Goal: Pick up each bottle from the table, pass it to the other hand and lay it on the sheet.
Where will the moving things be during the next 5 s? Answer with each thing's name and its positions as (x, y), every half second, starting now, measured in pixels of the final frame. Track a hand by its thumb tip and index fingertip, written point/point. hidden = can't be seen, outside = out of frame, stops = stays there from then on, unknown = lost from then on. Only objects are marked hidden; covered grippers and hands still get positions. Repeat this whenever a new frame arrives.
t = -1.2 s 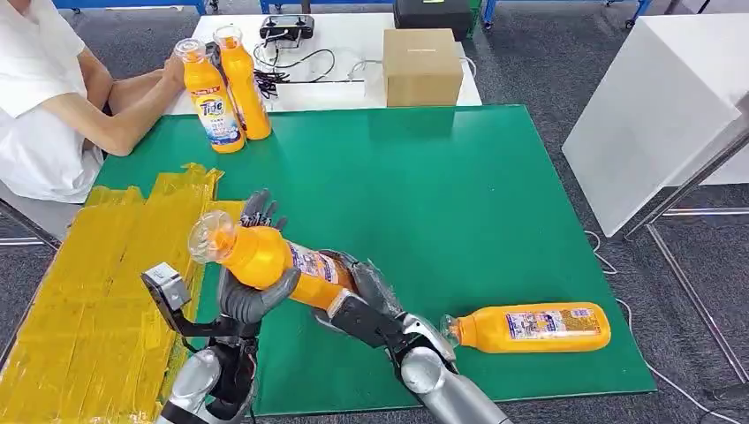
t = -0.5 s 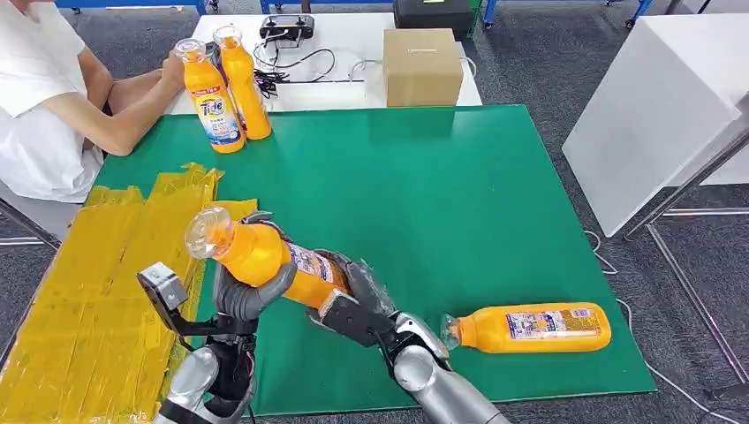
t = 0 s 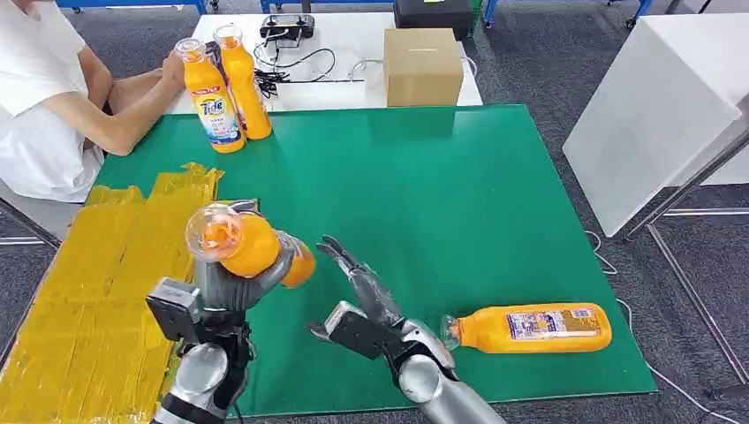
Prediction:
orange detergent bottle: (258, 248) (205, 264) (149, 268) (173, 260) (191, 260) (193, 258) (191, 259) (175, 207) (144, 94) (178, 81) (178, 81)
left robot hand: (288, 244)/(253, 201) (238, 279)/(243, 233) (191, 283)/(198, 239) (197, 279)/(208, 221) (222, 273)/(229, 216) (187, 244)/(96, 188) (180, 245)/(68, 186) (220, 273)/(138, 202) (291, 316)/(261, 225) (300, 326)/(274, 234) (300, 320)/(274, 232)
right robot hand: (310, 327)/(321, 240) (397, 331)/(414, 246) (456, 308)/(449, 231) (415, 315)/(447, 230) (407, 316)/(449, 228) (422, 317)/(473, 228) (446, 325)/(482, 241) (490, 339)/(500, 264) (518, 348)/(530, 276) (555, 357)/(551, 295) (577, 360)/(563, 303)
human hand (person's right) on the left: (184, 60)/(193, 63) (184, 60)/(193, 63) (184, 60)/(193, 63) (184, 57)/(193, 62) (172, 57)/(180, 68) (184, 174)/(185, 195) (181, 220)/(172, 243) (167, 196)/(166, 227) (158, 114)/(180, 122) (171, 101)/(174, 112) (171, 78)/(183, 77)

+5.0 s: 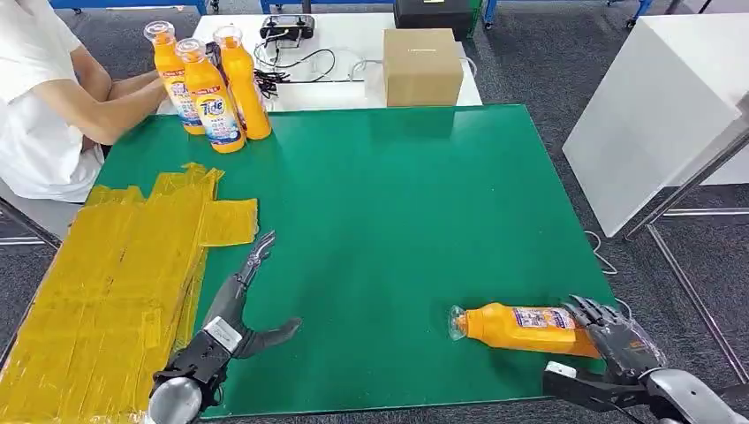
orange detergent bottle: (535, 329) (521, 319) (486, 286) (437, 237) (387, 189) (334, 203) (281, 217) (228, 232) (232, 230) (236, 228) (218, 224)
left robot hand: (300, 320)/(274, 232) (305, 320)/(279, 231) (316, 309)/(296, 222) (329, 291)/(322, 208) (342, 273)/(348, 194) (315, 259)/(305, 192) (289, 245)/(262, 190) (262, 231)/(219, 187) (256, 224)/(218, 180) (249, 217)/(218, 172) (256, 228)/(207, 194)
right robot hand: (577, 360)/(563, 303) (564, 350)/(551, 299) (519, 324)/(517, 277) (452, 287)/(468, 242) (385, 251)/(419, 207) (347, 264)/(372, 214) (309, 276)/(325, 221) (272, 289)/(277, 228) (284, 301)/(299, 231) (296, 313)/(321, 233) (335, 296)/(379, 214)

